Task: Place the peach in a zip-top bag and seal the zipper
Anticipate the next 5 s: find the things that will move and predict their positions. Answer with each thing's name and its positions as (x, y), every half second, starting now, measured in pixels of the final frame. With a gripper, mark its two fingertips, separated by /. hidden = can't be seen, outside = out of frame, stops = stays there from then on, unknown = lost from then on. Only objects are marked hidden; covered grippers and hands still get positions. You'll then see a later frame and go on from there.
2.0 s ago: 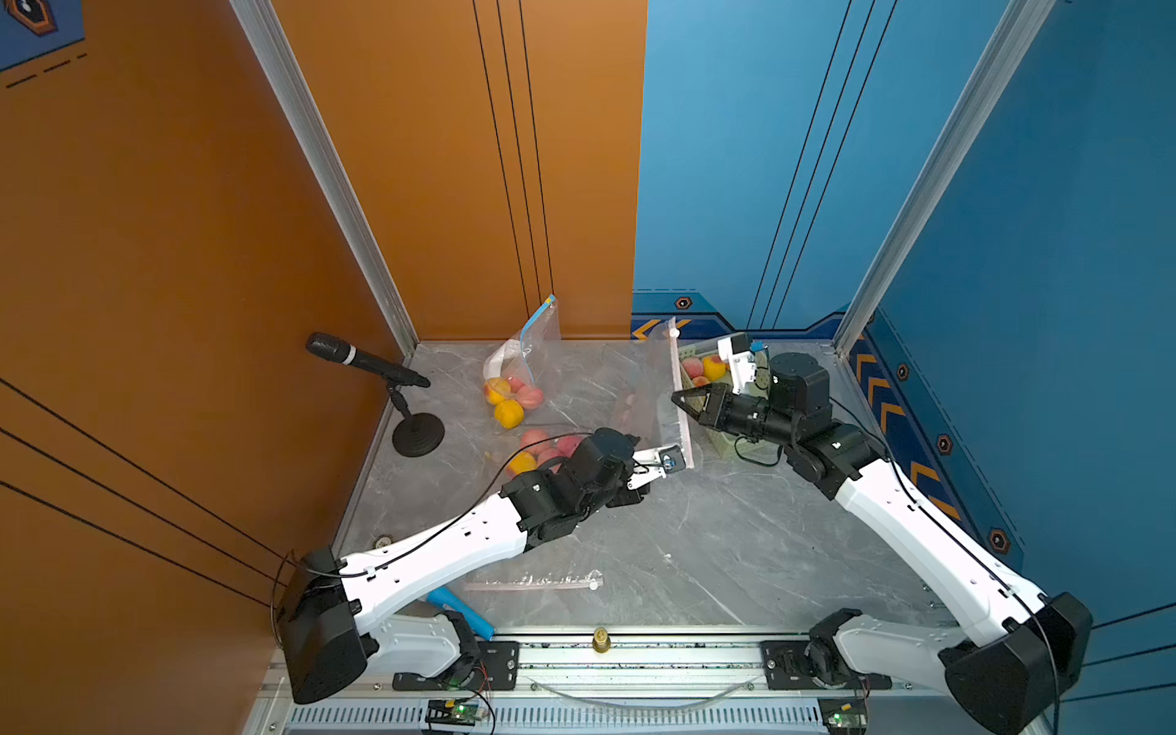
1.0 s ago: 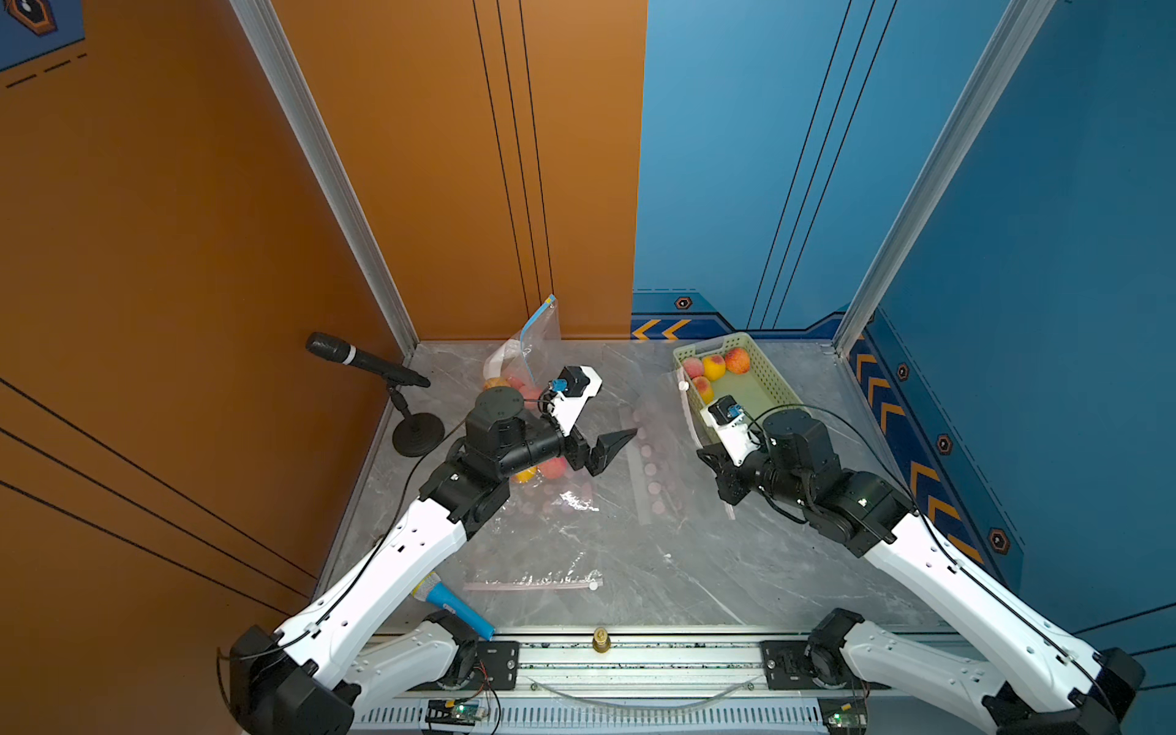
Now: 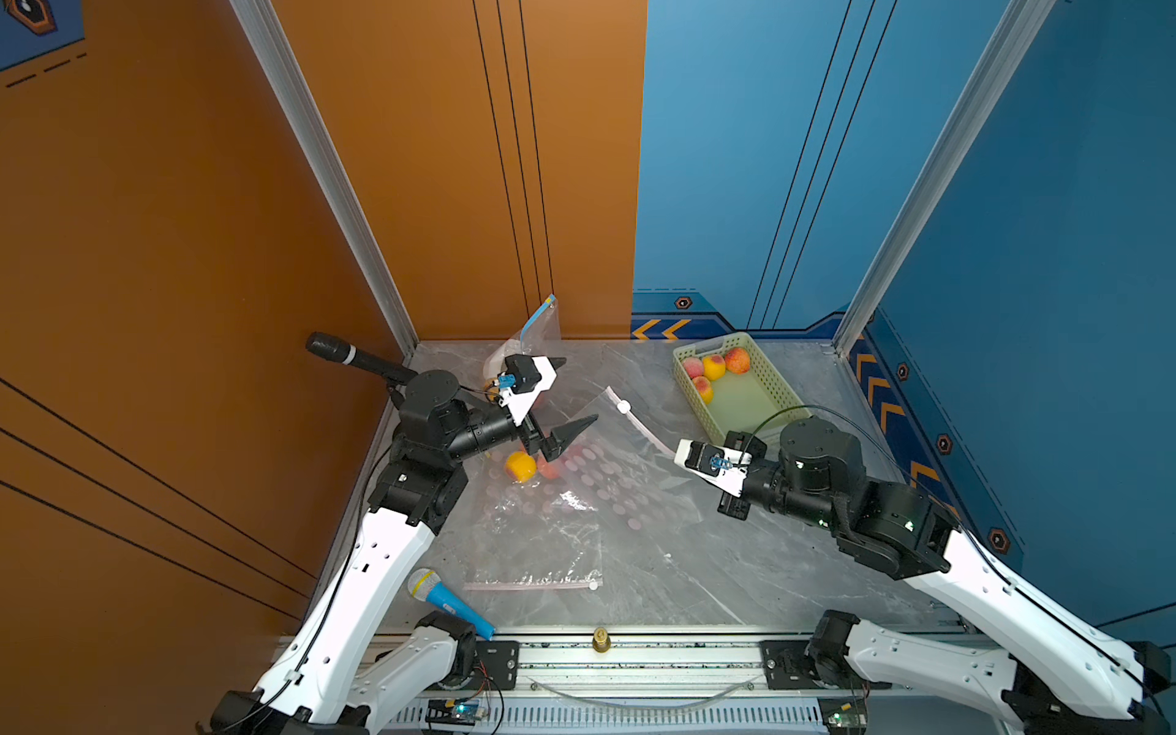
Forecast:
clear zip-top bag with pink dots: (625, 467) (623, 475) (621, 483) (624, 487) (628, 492) (625, 493) (621, 494) (633, 495) stops
robot's left gripper: (567, 363)/(596, 416) (599, 399)/(609, 437) (609, 432)/(609, 433) (614, 441)/(614, 442) (614, 444)/(615, 445) (614, 444)/(614, 445) (615, 442)/(615, 444) (620, 439)/(620, 440) (615, 449)/(615, 450) stops
robot's right gripper: (679, 458)/(679, 457) (679, 463)/(679, 462) (673, 486)/(681, 458) (668, 442)/(676, 425) (650, 462)/(654, 452) (650, 461)/(654, 453) (649, 463)/(651, 460) (637, 468)/(642, 457) (663, 449)/(669, 440) (649, 465)/(653, 459) (657, 457)/(661, 451)

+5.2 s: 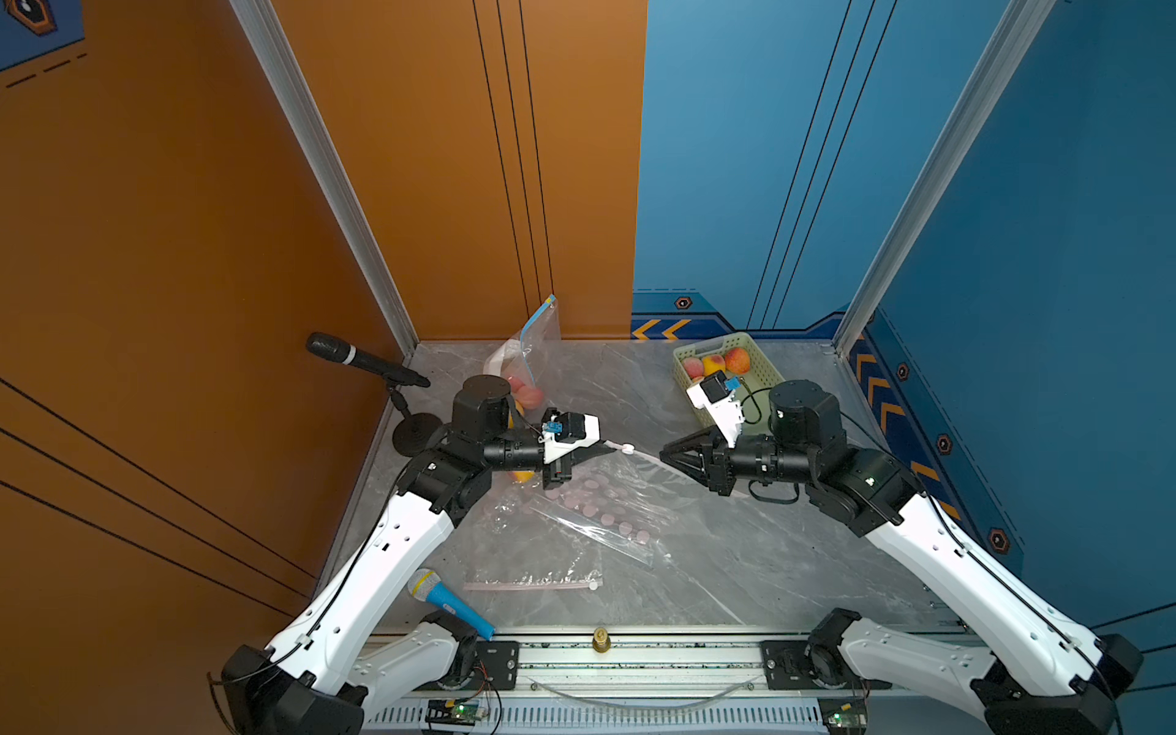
clear zip-top bag with pink dots: (639, 498) (638, 497) (636, 496) (636, 496) (631, 496) (617, 492) (601, 492) (613, 494) (636, 492) stops
robot's right gripper: (661, 456)/(665, 451) (663, 458)/(667, 453) (661, 461)/(665, 456) (662, 461)/(666, 455) (662, 463)/(666, 457) (644, 476)/(647, 473) (642, 475)/(643, 473) (635, 478)/(637, 475) (638, 461)/(646, 451) (634, 452)/(639, 445) (644, 447)/(646, 444)

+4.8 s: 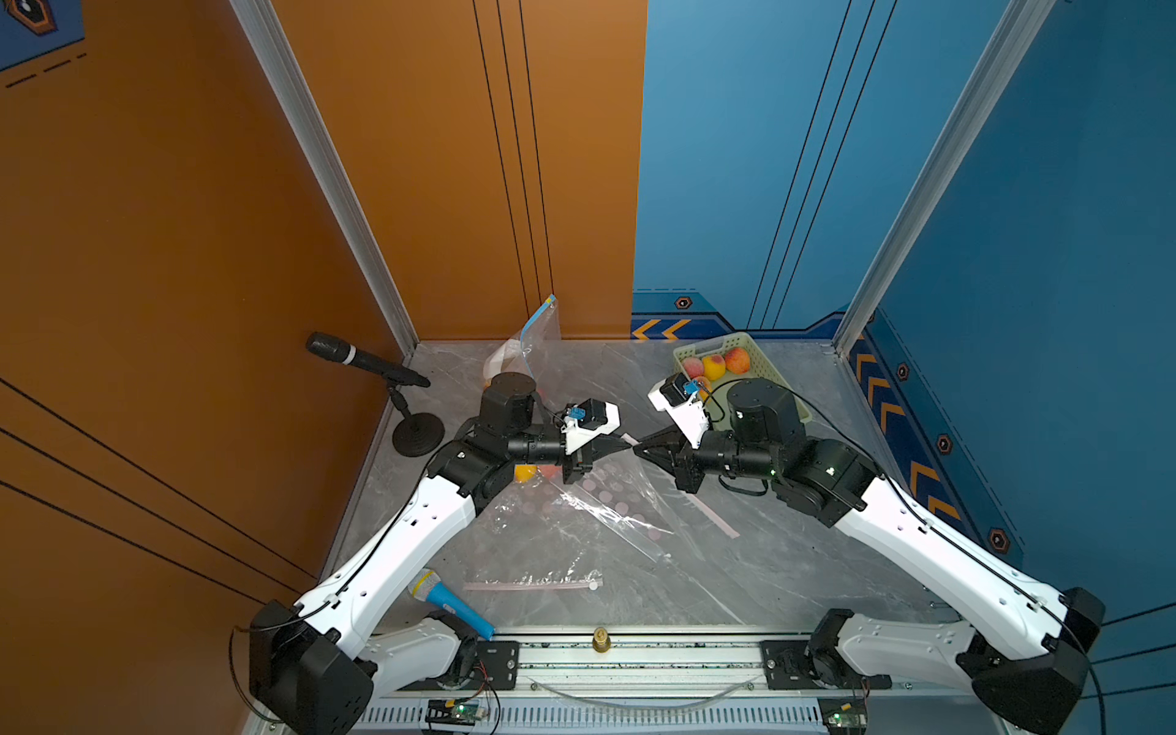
clear zip-top bag with pink dots: (639, 492) (634, 483) (608, 469) (613, 477) (619, 486) stops
robot's left gripper: (631, 444)/(631, 445) (616, 421)/(616, 422) (594, 418)/(594, 419) (612, 443)/(612, 444) stops
robot's right gripper: (636, 449)/(638, 446) (662, 456)/(664, 454) (678, 493)/(691, 473) (663, 470)/(672, 455) (664, 474)/(672, 462) stops

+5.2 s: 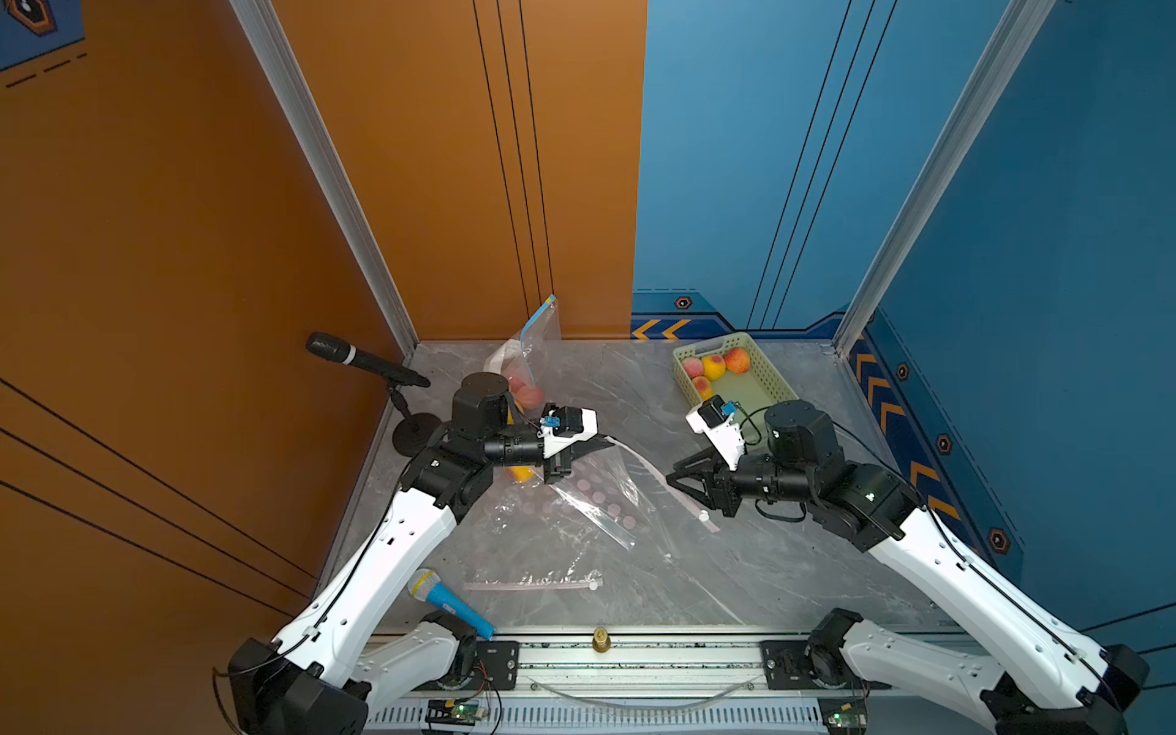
clear zip-top bag with pink dots: (621, 492) (617, 488) (617, 484) (630, 482) (636, 487) (637, 487) (637, 487) (633, 480) (637, 476) stops
robot's left gripper: (615, 442)/(615, 443) (616, 439)/(616, 440) (624, 435)/(624, 436) (575, 393)/(613, 425) (604, 478)/(642, 496) (631, 480)/(659, 490) (641, 480)/(653, 484) (645, 479)/(646, 480) (642, 474)/(643, 474) (646, 477)/(647, 478) (648, 483)/(654, 485)
robot's right gripper: (667, 480)/(675, 469) (661, 482)/(666, 475) (647, 477)/(648, 477) (656, 459)/(657, 458) (648, 461)/(648, 461) (647, 458)/(648, 458) (647, 456)/(647, 456) (646, 448)/(651, 449) (651, 455)/(656, 455) (640, 467)/(644, 466) (641, 464)/(642, 464)

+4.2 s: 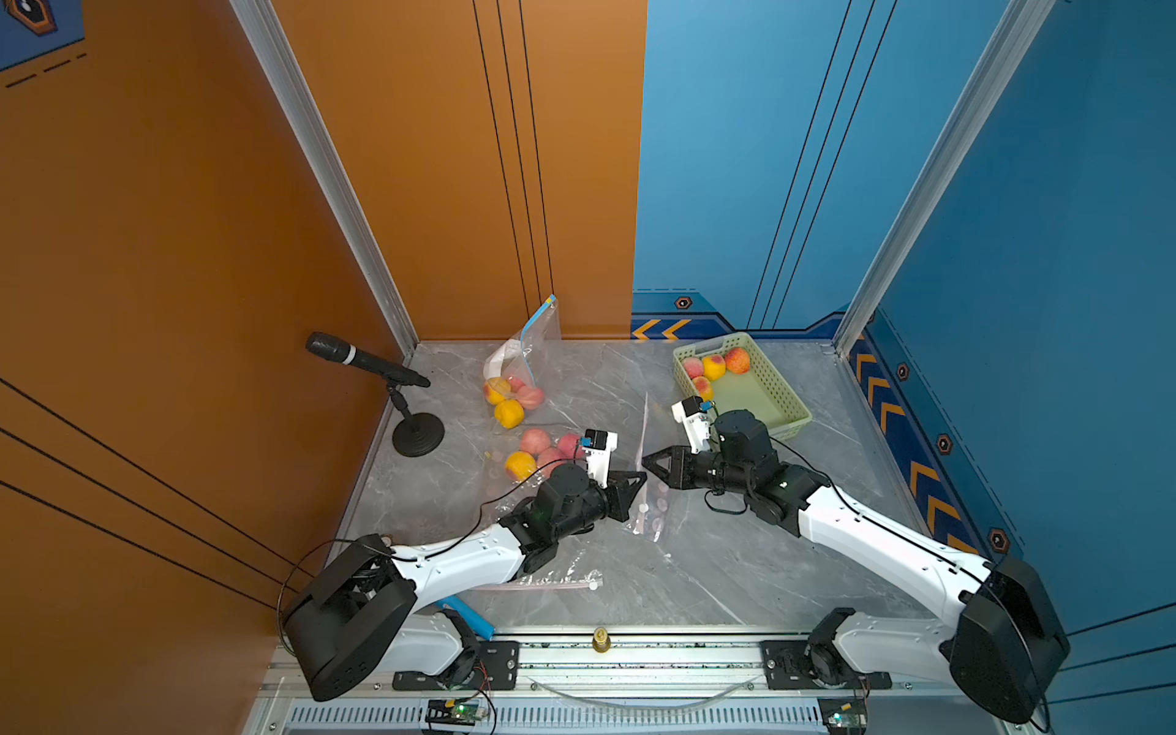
robot's left gripper: (645, 476)/(646, 477) (648, 480)/(650, 480) (647, 484)/(648, 484) (631, 466)/(632, 466) (632, 464)/(633, 464) (633, 465)/(634, 465) (634, 465)/(635, 465) (638, 460)/(639, 460) (641, 461)/(643, 460) (634, 462)/(643, 462) (620, 459)/(636, 464)
robot's right gripper: (643, 462)/(648, 462) (642, 466)/(642, 466) (642, 464)/(643, 464) (650, 477)/(655, 476) (631, 483)/(637, 483) stops

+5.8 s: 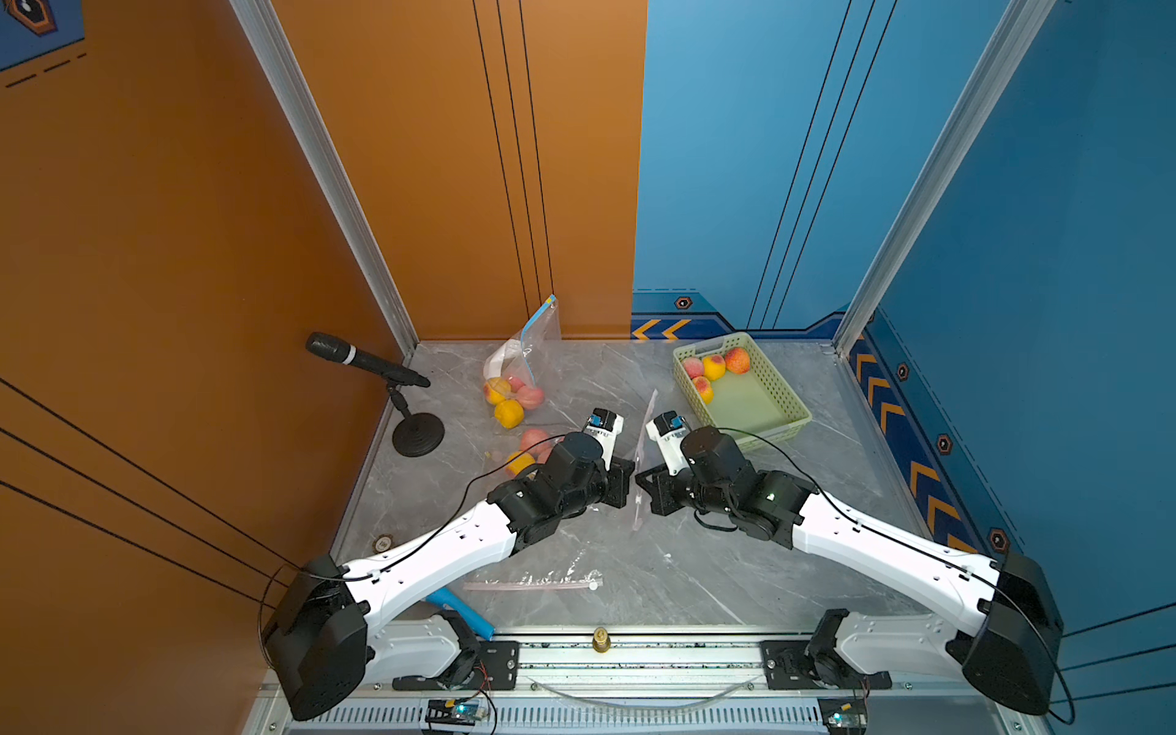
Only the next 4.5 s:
robot's left gripper: (633, 467)/(634, 467) (610, 470)/(618, 472) (624, 447)/(656, 459) (634, 445)/(661, 453) (632, 448)/(653, 454) (641, 455)/(653, 457) (637, 458)/(638, 458) (637, 462)/(637, 462) (640, 464)/(641, 464) (628, 459)/(629, 459)
robot's right gripper: (637, 479)/(638, 479) (653, 471)/(654, 471) (659, 463)/(660, 463) (657, 465)/(658, 464) (656, 465)/(657, 465) (652, 473)/(652, 473) (661, 470)/(662, 470) (650, 461)/(668, 458) (643, 455)/(664, 451) (677, 448)/(697, 446)

